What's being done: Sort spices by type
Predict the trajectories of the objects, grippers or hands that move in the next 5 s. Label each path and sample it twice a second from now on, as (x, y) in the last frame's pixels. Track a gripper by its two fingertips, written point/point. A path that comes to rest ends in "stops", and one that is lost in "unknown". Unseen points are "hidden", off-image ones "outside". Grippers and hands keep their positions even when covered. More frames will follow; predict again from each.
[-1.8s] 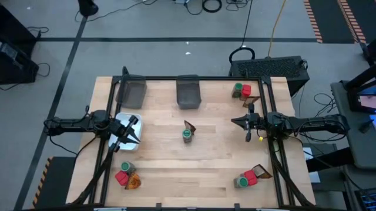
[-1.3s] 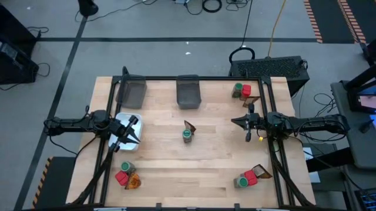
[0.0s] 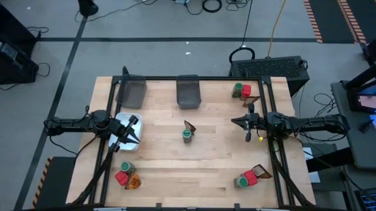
robot's left gripper: (140, 143)/(139, 144) (140, 143)/(139, 144) (140, 142)/(139, 144) (131, 115)/(129, 117) (121, 102)/(120, 103) (143, 91)/(143, 92) (149, 88)/(149, 89) (150, 93)/(151, 96) (156, 93)/(157, 99) stops
robot's right gripper: (231, 121)/(231, 121) (231, 121)/(231, 121) (233, 114)/(233, 114) (235, 102)/(235, 102) (236, 98)/(236, 98) (240, 95)/(241, 92) (248, 97)/(249, 93) (254, 96)/(253, 90) (255, 104)/(253, 96) (254, 106)/(253, 98) (252, 103)/(252, 99)

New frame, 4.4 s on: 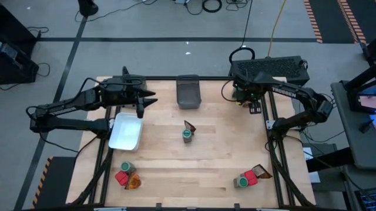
brown spice packet: (251, 101) (250, 102) (247, 102) (242, 98) (224, 90) (202, 88) (197, 93) (193, 98) hidden hidden (194, 101)
robot's right gripper: (253, 105)/(253, 97) (252, 104)/(252, 99) (251, 104)/(251, 104) (248, 97)/(248, 97) (228, 87)/(228, 87) (197, 89)/(197, 89) (192, 98)/(192, 98) (194, 98)/(194, 98) (196, 101)/(196, 101) (196, 102)/(196, 101) (194, 100)/(194, 97)

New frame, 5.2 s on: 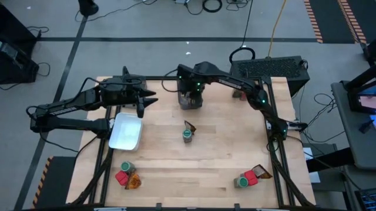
robot's left gripper: (156, 93)/(158, 99) (156, 93)/(158, 99) (158, 93)/(159, 99) (172, 98)/(173, 104) (182, 105)/(182, 111) (187, 107)/(187, 112) stops
robot's right gripper: (194, 97)/(194, 93) (190, 104)/(191, 101) (202, 117)/(203, 113) (235, 130)/(237, 126) (253, 155)/(257, 149) (260, 172)/(263, 164) (262, 178)/(265, 169) (260, 179)/(263, 171) (265, 171)/(271, 164) (261, 172)/(267, 167) (257, 173)/(264, 167)

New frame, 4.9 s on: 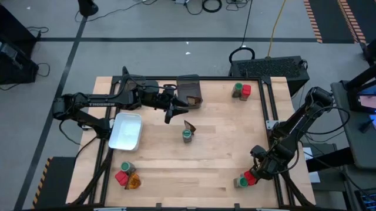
brown spice packet: hidden hidden hidden (265, 168) (255, 147) (230, 120) (205, 94) (190, 81) (188, 90) (187, 94) (187, 94)
robot's left gripper: (189, 106)/(189, 111) (189, 106)/(188, 111) (189, 106)/(188, 111) (189, 106)/(188, 111) (188, 106)/(188, 111) (171, 96)/(173, 101) (164, 93)/(167, 98) stops
robot's right gripper: (258, 172)/(264, 167) (257, 175)/(262, 171) (261, 174)/(261, 174) (261, 165)/(262, 165) (247, 143)/(247, 143) (215, 104)/(215, 104) (191, 72)/(191, 72) (192, 83)/(192, 83) (192, 95)/(192, 95) stops

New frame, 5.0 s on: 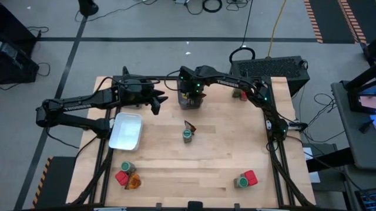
robot's left gripper: (165, 92)/(168, 97) (165, 92)/(168, 97) (165, 92)/(168, 97) (165, 92)/(168, 97) (165, 92)/(168, 97) (165, 92)/(168, 97) (175, 83)/(178, 87) (181, 74)/(184, 77) (179, 75)/(182, 78) (183, 85)/(186, 88) (184, 88)/(186, 90)
robot's right gripper: (192, 98)/(192, 96) (192, 98)/(192, 96) (192, 96)/(192, 96) (195, 93)/(195, 93) (191, 91)/(191, 91) (189, 88)/(189, 88) (196, 84)/(196, 84) (211, 81)/(211, 81) (217, 86)/(217, 86) stops

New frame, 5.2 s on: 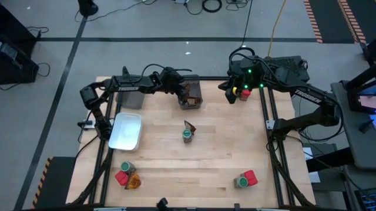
robot's left gripper: (185, 89)/(186, 89) (185, 89)/(186, 89) (188, 86)/(188, 86) (190, 87)/(190, 87) (193, 93)/(193, 93) (192, 92)/(193, 93) (192, 92)/(193, 93) (192, 88)/(192, 90) (184, 85)/(186, 92) (178, 103)/(179, 109) (168, 120)/(170, 127)
robot's right gripper: (218, 87)/(218, 87) (218, 87)/(218, 87) (218, 87)/(218, 87) (218, 87)/(218, 87) (215, 83)/(215, 83) (216, 84)/(216, 84) (218, 86)/(218, 86) (217, 86)/(218, 86) (217, 87)/(218, 85) (211, 94)/(213, 90) (206, 107)/(206, 103)

